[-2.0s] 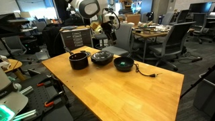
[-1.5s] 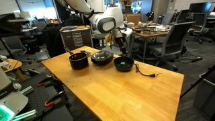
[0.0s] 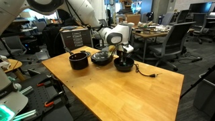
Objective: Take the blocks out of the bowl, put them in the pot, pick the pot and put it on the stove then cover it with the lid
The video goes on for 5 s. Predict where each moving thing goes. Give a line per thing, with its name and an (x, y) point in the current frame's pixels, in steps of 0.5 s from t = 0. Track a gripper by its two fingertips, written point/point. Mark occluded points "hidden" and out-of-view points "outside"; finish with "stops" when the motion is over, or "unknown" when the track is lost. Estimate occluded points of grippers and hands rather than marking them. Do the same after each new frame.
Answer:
gripper: (121, 69)/(121, 65) (121, 66)/(121, 65) (122, 60)/(122, 57) (124, 67)/(123, 62) (126, 68)/(125, 62) (127, 68)/(127, 65) (126, 53)/(126, 52) (124, 54)/(123, 51) (124, 66)/(123, 60) (123, 67)/(123, 62) (123, 69)/(123, 65)

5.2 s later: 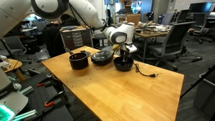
green block: hidden (122, 54) (109, 49) (90, 49) (76, 54) (76, 59) stops
gripper: (123, 68)/(123, 66) (124, 61)/(123, 59) (111, 49)/(110, 48) (90, 48)/(88, 46) (76, 56)/(74, 55) (78, 57)/(75, 54) (96, 49)/(93, 45) (95, 52)/(91, 49) (91, 53)/(90, 50) (81, 54)/(81, 49) (74, 54)/(78, 52)

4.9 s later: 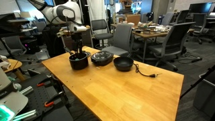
black pot with handle: (78, 61) (78, 61) (78, 61) (78, 61) (78, 60) (80, 60) (81, 60) (80, 61) (78, 60) (86, 52) (94, 44)
gripper: (78, 56)/(81, 53) (71, 49)/(76, 46) (69, 50)/(74, 46) (69, 51)/(73, 46) (70, 56)/(74, 52) (71, 54)/(74, 50) (70, 56)/(71, 56) (65, 60)/(65, 59) (62, 54)/(62, 54) (72, 52)/(72, 53) (84, 43)/(84, 44)

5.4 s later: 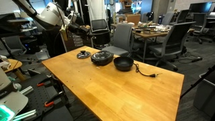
black pot with handle: (100, 37) (103, 36) (104, 38) (105, 40) (107, 42) (109, 46) (107, 48) (105, 48) (104, 48) (102, 49) (101, 49)
gripper: (92, 38)/(92, 39) (99, 40)/(99, 41) (100, 42)/(100, 42) (100, 41)/(100, 42) (102, 43)/(101, 44) (103, 47)/(103, 48) (100, 49)/(100, 49) (97, 49)/(97, 50) (96, 49)/(96, 49) (94, 48)/(94, 49) (93, 50)/(93, 50)

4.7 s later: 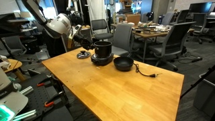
gripper: (94, 49)/(94, 49) (91, 50)/(91, 50) (90, 49)/(90, 49) (92, 49)/(91, 50) (92, 49)/(92, 50) (92, 42)/(90, 47) (88, 36)/(85, 43) (77, 30)/(72, 34) (75, 37)/(69, 39) (71, 44)/(66, 44) (70, 45)/(67, 45)

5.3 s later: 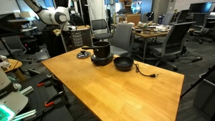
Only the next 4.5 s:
gripper: (71, 49)/(68, 46) (75, 47)/(74, 43) (76, 48)/(75, 44) (79, 51)/(78, 48) (80, 53)/(79, 50) (85, 53)/(84, 50) (86, 53)/(86, 52) (84, 52)/(85, 52) (83, 52)/(83, 50) (80, 54)/(81, 52)

